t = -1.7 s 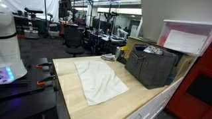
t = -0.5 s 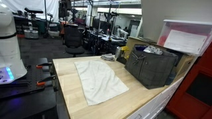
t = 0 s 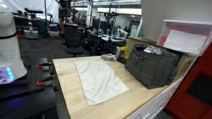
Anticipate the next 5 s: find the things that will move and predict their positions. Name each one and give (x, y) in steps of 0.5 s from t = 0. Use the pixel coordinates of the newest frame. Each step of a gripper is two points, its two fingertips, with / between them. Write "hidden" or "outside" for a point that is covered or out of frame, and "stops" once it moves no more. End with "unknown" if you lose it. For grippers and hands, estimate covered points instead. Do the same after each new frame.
gripper: (68, 23)/(63, 22) (71, 37)/(67, 35) (79, 50)/(75, 47) (83, 54)/(79, 51) (88, 56)/(85, 53) (93, 57)/(90, 55) (95, 57)/(93, 55) (97, 59)/(95, 58) (97, 59)/(94, 58) (98, 59)/(95, 59) (98, 61)/(96, 60)

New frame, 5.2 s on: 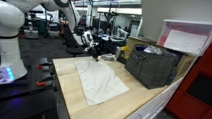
white printed towel: (98, 80) (98, 80) (98, 79) (99, 79) (100, 80) (100, 81) (101, 83) (102, 84) (103, 84) (103, 84) (102, 86)
gripper: (98, 61)/(96, 61) (95, 61)/(95, 61) (96, 57)/(95, 57) (98, 57)/(98, 57) (102, 60)/(102, 60) (106, 62)/(106, 62) (110, 63)/(109, 63) (113, 64)/(113, 64) (115, 65)/(115, 65) (117, 65)/(117, 65) (119, 63)/(118, 65)

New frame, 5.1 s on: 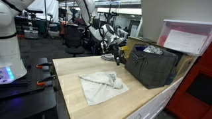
gripper: (119, 63)/(118, 65) (110, 63)/(109, 65) (99, 64)/(100, 64) (97, 68)/(99, 66) (97, 71)/(99, 69) (98, 72)/(100, 70) (99, 71)/(101, 70) (100, 73)/(100, 72) (101, 73)/(101, 73) (102, 70)/(102, 70) (104, 72)/(104, 72)

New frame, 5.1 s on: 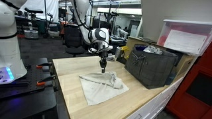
gripper: (104, 72)/(104, 72) (99, 77)/(100, 77) (96, 81)/(96, 81) (93, 80)/(95, 82) (93, 73)/(98, 76) (94, 70)/(99, 71) (98, 69)/(103, 67) (97, 70)/(101, 68) (106, 78)/(111, 76) (109, 86)/(116, 85) (111, 88)/(118, 88)

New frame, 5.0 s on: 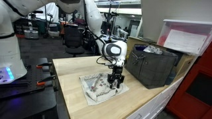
gripper: (111, 88)/(118, 88) (115, 89)/(116, 89) (117, 87)/(117, 87) (122, 82)/(123, 82) (125, 80)/(125, 80) (125, 79)/(126, 79) (129, 75)/(129, 75) (132, 74)/(132, 74) (135, 77)/(135, 77) (134, 77)/(136, 78) (132, 76)/(141, 78)

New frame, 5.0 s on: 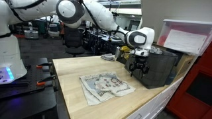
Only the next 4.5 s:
gripper: (132, 76)/(141, 78) (128, 80)/(140, 83) (125, 88)/(135, 89) (121, 94)/(129, 92) (109, 101)/(115, 95) (97, 98)/(105, 92) (93, 97)/(102, 92) (91, 99)/(100, 93) (92, 98)/(99, 95) (96, 97)/(97, 96)

